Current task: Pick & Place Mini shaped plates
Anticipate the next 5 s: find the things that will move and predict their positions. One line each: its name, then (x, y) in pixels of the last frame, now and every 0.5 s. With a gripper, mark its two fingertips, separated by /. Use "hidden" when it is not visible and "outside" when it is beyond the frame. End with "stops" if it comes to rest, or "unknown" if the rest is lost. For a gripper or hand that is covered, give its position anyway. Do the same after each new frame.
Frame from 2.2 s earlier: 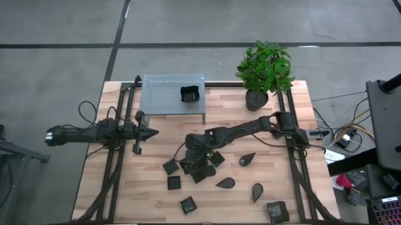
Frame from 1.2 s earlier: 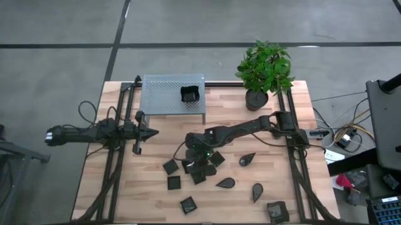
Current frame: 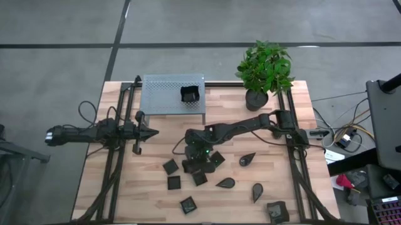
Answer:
black curved square dish: (191, 165) (190, 164) (189, 162) (188, 159) (187, 157) (184, 150) (183, 144) stops
black curved square dish: (191, 166) (190, 165) (189, 163) (188, 160) (187, 158) (185, 155) (188, 158) (190, 164) stops
robot's right gripper: (193, 170)/(193, 170) (191, 169)/(191, 169) (191, 165)/(191, 165) (189, 165)/(189, 165) (186, 157)/(186, 157) (182, 144)/(182, 144) (185, 146)/(185, 146) (188, 152)/(187, 148) (189, 150)/(188, 145) (189, 150)/(188, 148) (185, 148)/(185, 148)

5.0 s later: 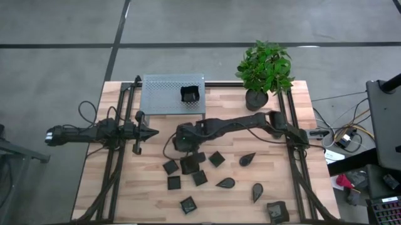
black curved square dish: (182, 143) (182, 124) (189, 94) stops
robot's right gripper: (185, 148)/(185, 148) (185, 131)/(185, 131) (192, 99)/(192, 99) (191, 97)/(191, 97) (191, 99)/(191, 98) (188, 112)/(188, 107) (185, 135)/(185, 132) (185, 153)/(185, 151) (187, 164)/(186, 162) (188, 178)/(186, 173) (191, 176)/(190, 171)

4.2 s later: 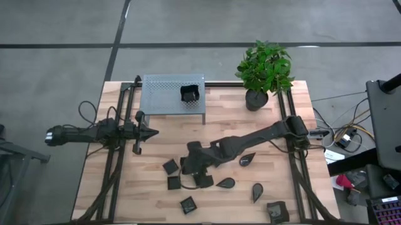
black curved square dish: (190, 164) (190, 165) (189, 165) (189, 163) (189, 154) (188, 145) (188, 126) (189, 100) (189, 94) stops
robot's right gripper: (188, 171)/(188, 168) (190, 175)/(188, 169) (191, 176)/(190, 172) (190, 175)/(189, 172) (190, 172)/(190, 172) (188, 160)/(188, 159) (188, 130)/(188, 130) (188, 107)/(188, 107) (189, 97)/(189, 97) stops

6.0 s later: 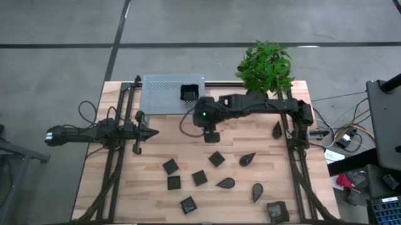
black curved square dish: (278, 212) (278, 212) (278, 212) (278, 212) hidden hidden hidden (259, 196) (252, 172) (224, 139) (211, 117)
robot's right gripper: (200, 126)/(199, 121) (216, 152)/(215, 149) (234, 171)/(235, 168) (258, 198)/(262, 195) (267, 220)/(273, 218) (267, 216)/(272, 214) (266, 215)/(267, 215) (261, 209)/(261, 209) (254, 183)/(254, 183) (222, 147)/(222, 147) (200, 117)/(200, 117)

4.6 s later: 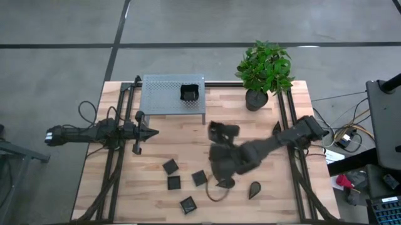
black curved square dish: (217, 132) (209, 114) (201, 96) (194, 82) (192, 87) (190, 91) stops
robot's right gripper: (217, 141)/(217, 141) (197, 112)/(197, 112) (194, 94)/(194, 94) (193, 92)/(193, 92) (192, 96)/(192, 96) (192, 95)/(192, 94) (190, 104)/(191, 99) (197, 127)/(198, 123) (210, 145)/(211, 141) (227, 157)/(228, 154) (244, 163)/(246, 160)

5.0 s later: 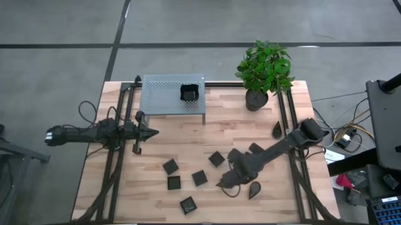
black teardrop plate: hidden (247, 159) (247, 159) (247, 159) (246, 159) (240, 156) (231, 154) (213, 143) (192, 126) (183, 110) (187, 104)
robot's right gripper: (244, 163)/(246, 160) (255, 166)/(255, 163) (250, 166)/(250, 163) (250, 165)/(249, 162) (247, 164)/(247, 163) (246, 164)/(246, 164) (236, 161)/(236, 161) (216, 150)/(215, 150) (190, 132)/(190, 132) (184, 114)/(184, 114) (194, 120)/(194, 120)

